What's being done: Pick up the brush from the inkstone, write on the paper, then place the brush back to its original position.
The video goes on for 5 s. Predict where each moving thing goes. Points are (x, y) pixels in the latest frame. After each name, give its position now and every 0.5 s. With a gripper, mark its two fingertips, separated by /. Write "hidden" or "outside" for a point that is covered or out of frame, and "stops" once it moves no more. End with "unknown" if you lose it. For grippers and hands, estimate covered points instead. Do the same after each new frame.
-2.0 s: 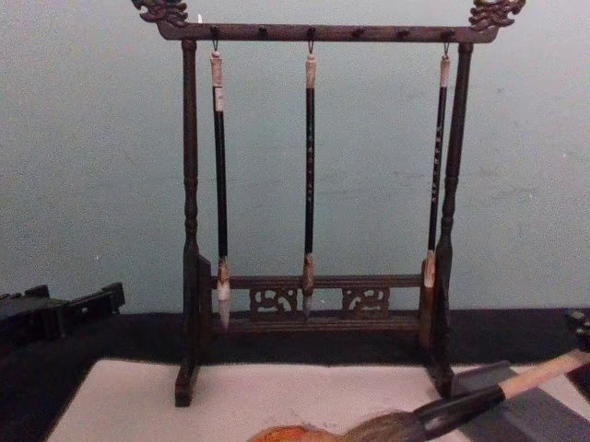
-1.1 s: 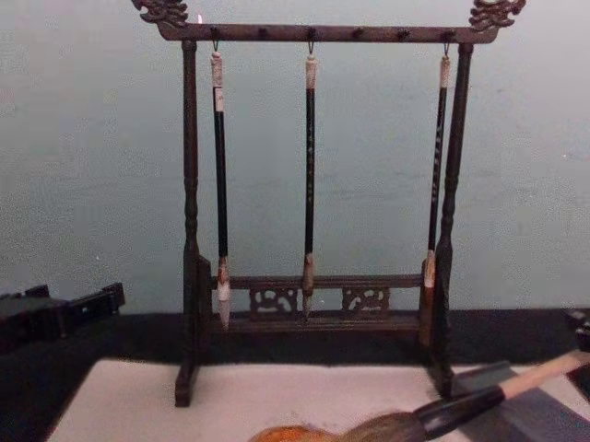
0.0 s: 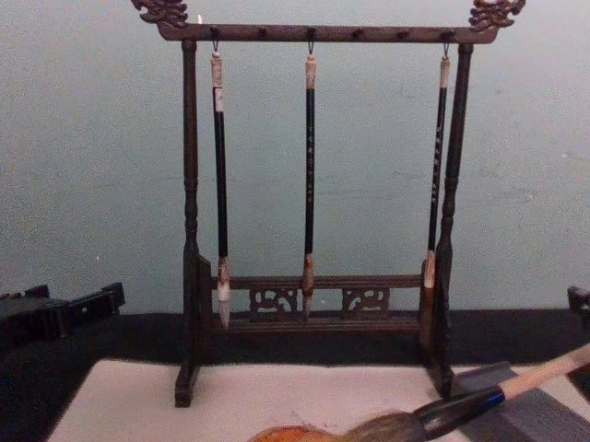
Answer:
robot's right gripper: (577, 292)/outside outside outside outside outside outside outside outside outside (583, 316)/outside (577, 316)/outside

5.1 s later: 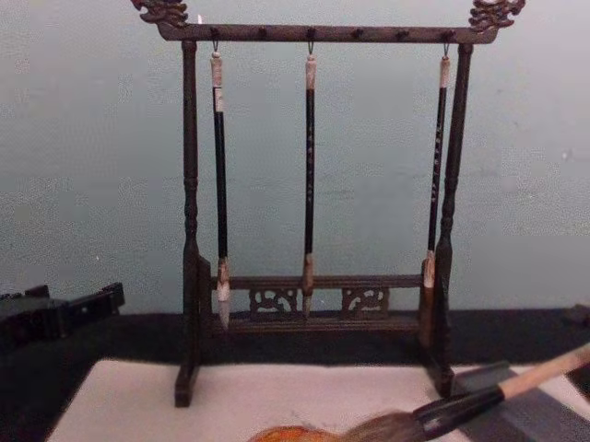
large calligraphy brush with light wooden handle: (475, 402) (475, 402) (475, 402) (475, 403) (475, 403) (473, 394) (463, 350) (440, 308) (405, 286) (360, 321) (316, 350)
robot's right gripper: (576, 316)/outside (577, 316)/outside (581, 330)/outside (588, 345)/outside (588, 345)/outside (588, 336)/outside (581, 290)/(584, 302) (550, 234)/(554, 246) (506, 167)/(512, 175) (430, 181)/(440, 183) (364, 196)/(376, 194)

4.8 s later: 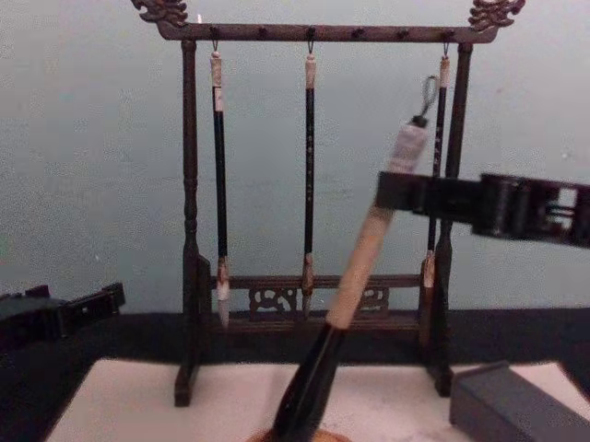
large calligraphy brush with light wooden handle: (333, 342) (292, 363) (251, 384) (226, 402) (266, 407) (307, 410) (362, 402) (406, 367) (333, 321) (289, 398) (341, 406)
robot's right gripper: (387, 183)/(398, 183) (335, 199)/(347, 196) (285, 212)/(298, 210) (269, 235)/(282, 232) (310, 254)/(322, 251) (350, 255)/(360, 252) (411, 252)/(421, 250) (464, 219)/(473, 218) (405, 159)/(414, 160) (350, 238)/(360, 237) (387, 266)/(396, 265)

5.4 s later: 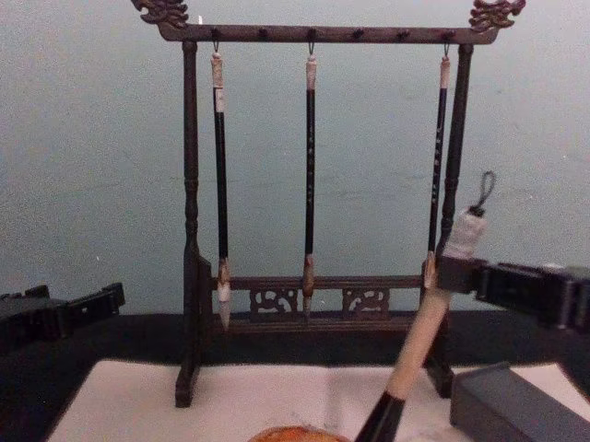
large calligraphy brush with light wooden handle: (387, 413) (391, 343) (315, 372) (314, 423) (368, 428) (417, 382) (429, 307) (423, 304) (415, 331) (407, 341) (405, 351)
robot's right gripper: (448, 265)/(457, 265) (475, 197)/(483, 198) (386, 199)/(396, 200) (364, 279)/(374, 278) (434, 282)/(443, 280) (503, 248)/(510, 249) (527, 168)/(534, 175) (522, 198)/(530, 206) (512, 238)/(520, 247) (504, 244)/(512, 253) (501, 254)/(509, 263)

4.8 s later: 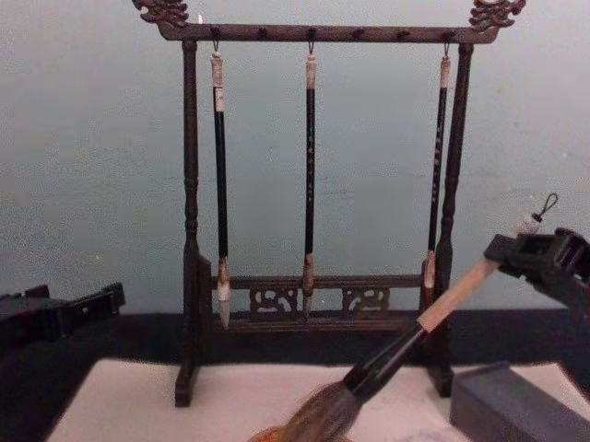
large calligraphy brush with light wooden handle: (404, 343) (406, 360) (414, 377) (418, 382) (421, 389) (424, 396) (426, 400) (429, 402) (431, 403) (432, 405) (435, 406)
robot's right gripper: (502, 246)/(509, 255) (504, 267)/(511, 276) (514, 290)/(522, 298) (520, 296)/(529, 304) (526, 310)/(536, 318) (535, 327)/(545, 336) (538, 334)/(548, 342) (546, 340)/(557, 348) (549, 346)/(559, 355) (547, 349)/(557, 357) (539, 345)/(562, 364)

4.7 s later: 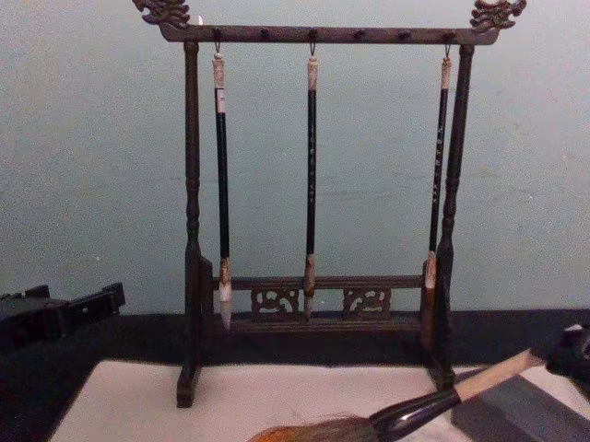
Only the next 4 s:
robot's right gripper: (547, 349)/(557, 357) (534, 341)/(569, 369) (524, 338)/outside (526, 341)/outside (545, 350)/outside (560, 350)/outside (559, 338)/outside (545, 312)/outside (508, 298)/outside

